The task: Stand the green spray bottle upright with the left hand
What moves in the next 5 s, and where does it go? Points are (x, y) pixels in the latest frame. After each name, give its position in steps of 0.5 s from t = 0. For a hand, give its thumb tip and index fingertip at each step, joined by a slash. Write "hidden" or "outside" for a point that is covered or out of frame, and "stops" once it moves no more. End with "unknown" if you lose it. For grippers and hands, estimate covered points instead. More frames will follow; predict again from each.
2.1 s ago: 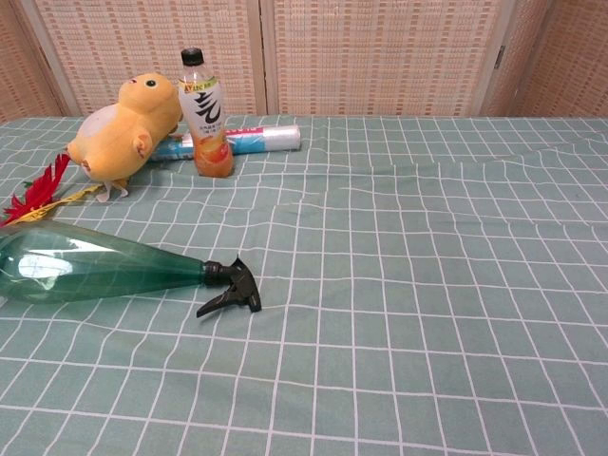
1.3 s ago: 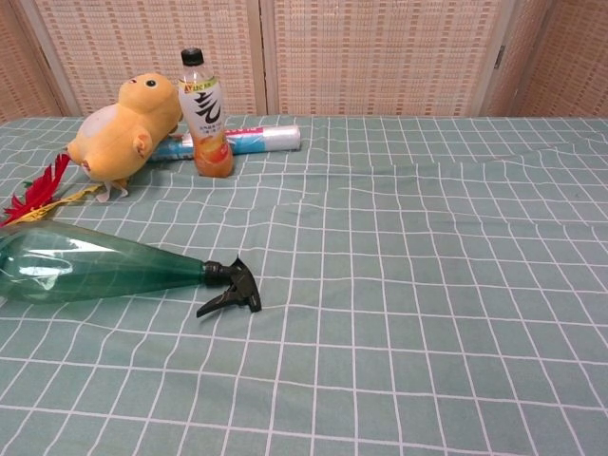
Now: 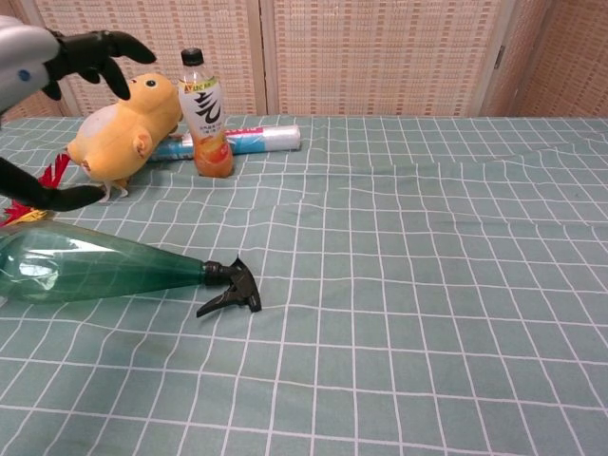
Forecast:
green spray bottle: (103, 267) (103, 267) (103, 267) (103, 267) (102, 263) (99, 261) (93, 259) (94, 252) (101, 231) (130, 158) (153, 139)
left robot hand: (104, 192)/(155, 60) (175, 222)/(226, 123) (136, 239)/(187, 151) (142, 250)/(193, 167) (139, 273)/(187, 194) (133, 287)/(188, 213) (119, 290)/(181, 226) (114, 286)/(174, 228) (124, 266)/(180, 207) (145, 183)/(169, 112) (165, 136)/(153, 71)

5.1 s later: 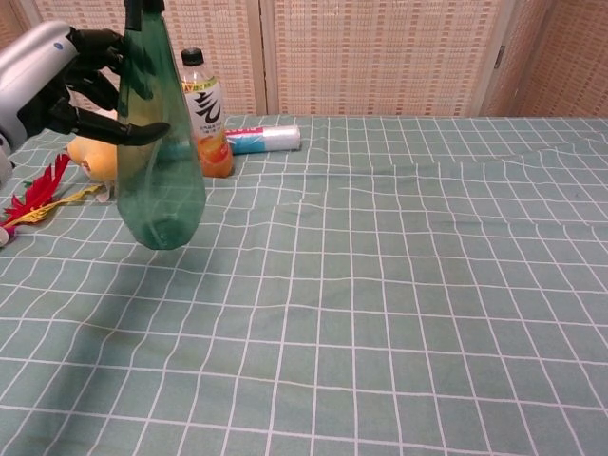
green spray bottle: (158, 136) (162, 111) (164, 126) (167, 140) (168, 148) (169, 156) (168, 159) (162, 160) stops
left robot hand: (169, 126)/(150, 63) (168, 104)/(145, 46) (174, 130)/(154, 72) (175, 143)/(156, 88) (175, 148)/(156, 98) (178, 157)/(158, 103) (176, 159)/(137, 74) (168, 161)/(124, 71) (157, 159)/(115, 66) (116, 149)/(83, 47) outside

